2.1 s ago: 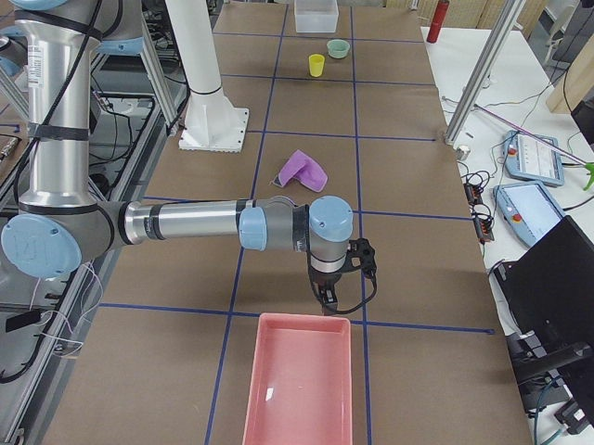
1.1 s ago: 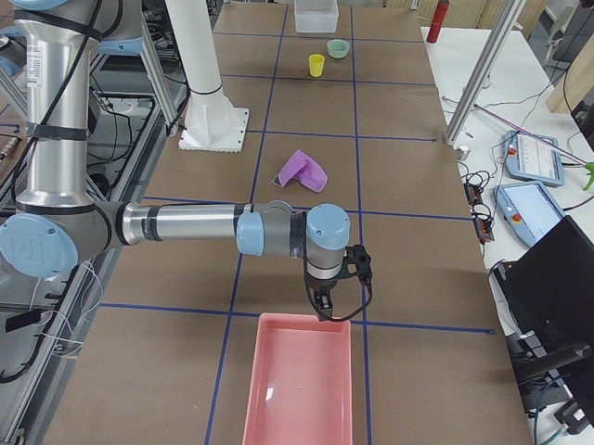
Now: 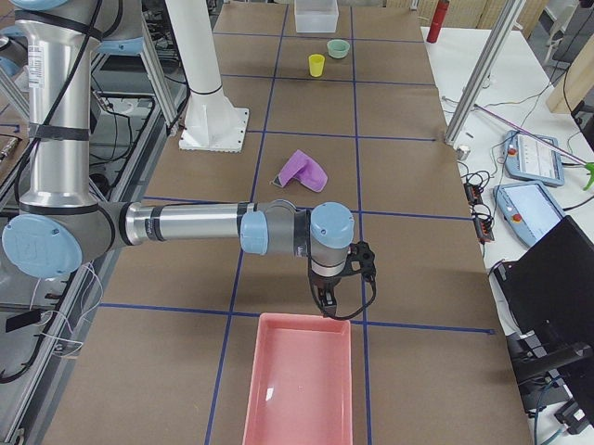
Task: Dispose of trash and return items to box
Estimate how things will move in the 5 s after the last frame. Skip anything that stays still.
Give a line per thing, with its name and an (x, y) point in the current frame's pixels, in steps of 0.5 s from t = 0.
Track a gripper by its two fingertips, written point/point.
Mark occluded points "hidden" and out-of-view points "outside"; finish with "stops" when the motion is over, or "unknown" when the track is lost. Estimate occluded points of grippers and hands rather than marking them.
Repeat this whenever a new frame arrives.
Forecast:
robot's left gripper: outside outside outside outside outside (329, 1)/(328, 6) (330, 23)/(329, 30) (337, 32)/(337, 40) (337, 44)/(339, 50) (336, 51)/(336, 52) (336, 45)/(336, 45)
robot's right gripper: (319, 279)/(325, 311) (317, 275)/(323, 308) (316, 275)/(322, 308) (323, 274)/(330, 306) (325, 276)/(331, 309) (324, 279)/(330, 311) (326, 277)/(332, 309) (329, 284)/(338, 316) stops

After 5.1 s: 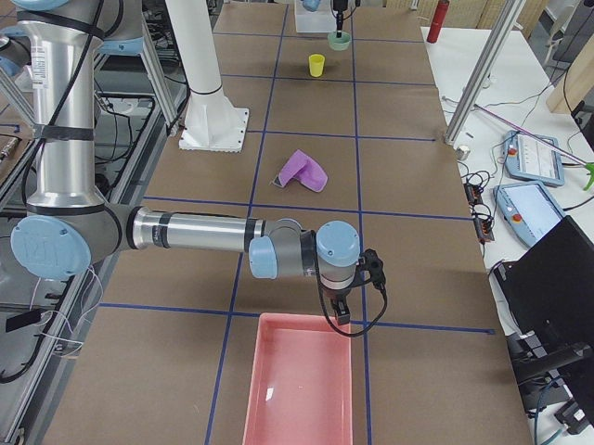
light green bowl: (339, 41) (328, 25) (318, 10) (312, 2) (310, 4) (311, 6) stops
robot's left gripper: (337, 42)/(337, 42) (334, 7)/(334, 7) outside (306, 4)/(306, 4) (308, 5)/(308, 5) (310, 5)/(310, 5) outside/(317, 2) outside outside (330, 17)/(334, 24) (329, 44)/(331, 52)
robot's right gripper: (330, 285)/(340, 317) (331, 284)/(340, 316) (330, 282)/(339, 314) (330, 282)/(339, 314) (329, 283)/(338, 315) (330, 284)/(339, 316) (333, 282)/(342, 314) (334, 280)/(343, 312) (337, 274)/(345, 306) (343, 262)/(348, 292) (343, 261)/(348, 291)

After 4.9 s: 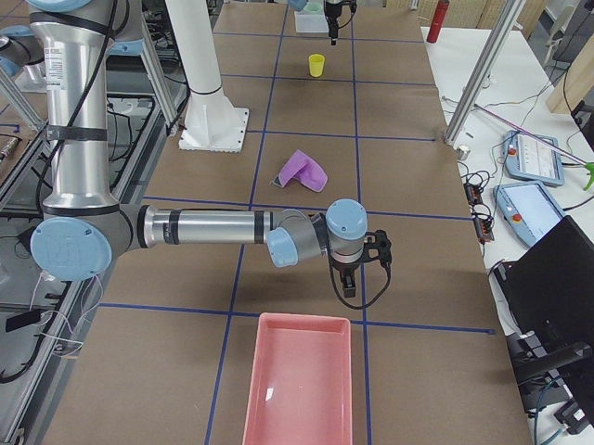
yellow cup: (316, 65) (316, 65) (316, 65) (316, 65) (316, 65) (321, 46) (326, 24) (325, 16) (323, 8) stops
robot's left gripper: (329, 41)/(331, 49) (324, 53)/(325, 59) (318, 53)/(317, 59) (316, 57)/(316, 63) (316, 62)/(316, 63) (319, 49)/(319, 49) (327, 18)/(327, 19) outside (325, 0)/(325, 0) (321, 3)/(320, 4) (319, 7)/(319, 7)

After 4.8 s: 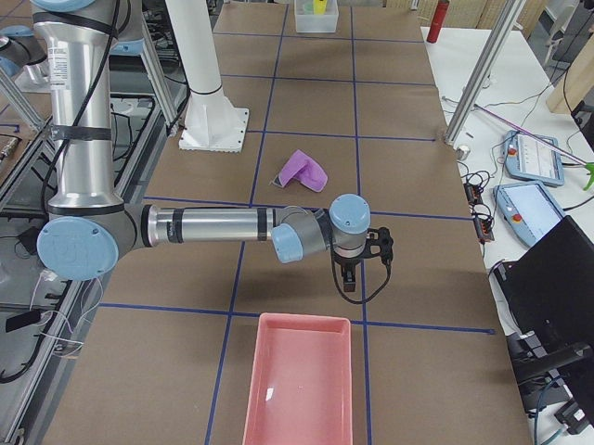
purple cloth: (302, 172) (302, 172) (302, 172) (302, 172) (302, 172) (302, 172) (302, 173) (308, 173) (314, 174) (320, 175) (318, 223)
robot's left gripper: (319, 5)/(319, 5) (318, 8)/(318, 8) (318, 10)/(318, 11) (320, 8)/(317, 12) outside outside outside/(335, 5) stops
robot's right gripper: (345, 256)/(348, 286) (345, 257)/(348, 286) (344, 256)/(347, 286) (344, 255)/(347, 285) (345, 220)/(348, 247) (328, 166)/(327, 188) (303, 152)/(302, 171) (295, 154)/(293, 172) (297, 162)/(296, 167) (312, 163)/(312, 164) (316, 195)/(316, 196)

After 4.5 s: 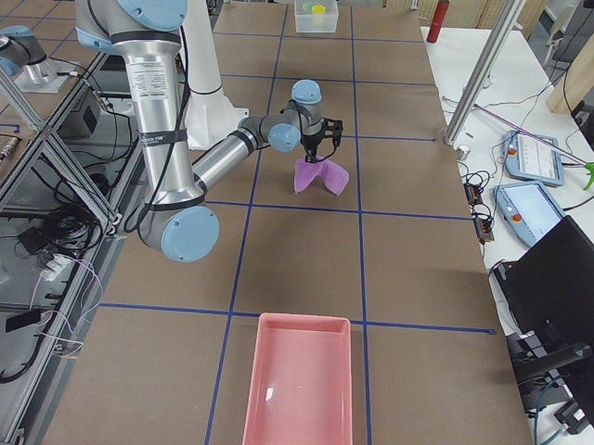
purple cloth: (320, 175) (318, 223) (316, 271) (311, 317) (295, 356) (296, 378) (302, 385) stops
robot's left gripper: outside/(335, 5) outside/(336, 5) outside/(336, 6) (336, 0)/(336, 6) (333, 1)/(333, 6) (332, 1)/(331, 7) (331, 1)/(331, 7) outside/(329, 7) outside/(326, 7) outside/(320, 6) outside/(320, 7)
robot's right gripper: (312, 163)/(312, 164) (316, 195)/(316, 196) (310, 256)/(310, 257) (295, 305)/(295, 307) (282, 345)/(282, 347) (283, 368)/(283, 370) (298, 365)/(298, 382) (325, 329)/(325, 367) (330, 287)/(328, 321) (325, 279)/(325, 312) (327, 275)/(328, 308)

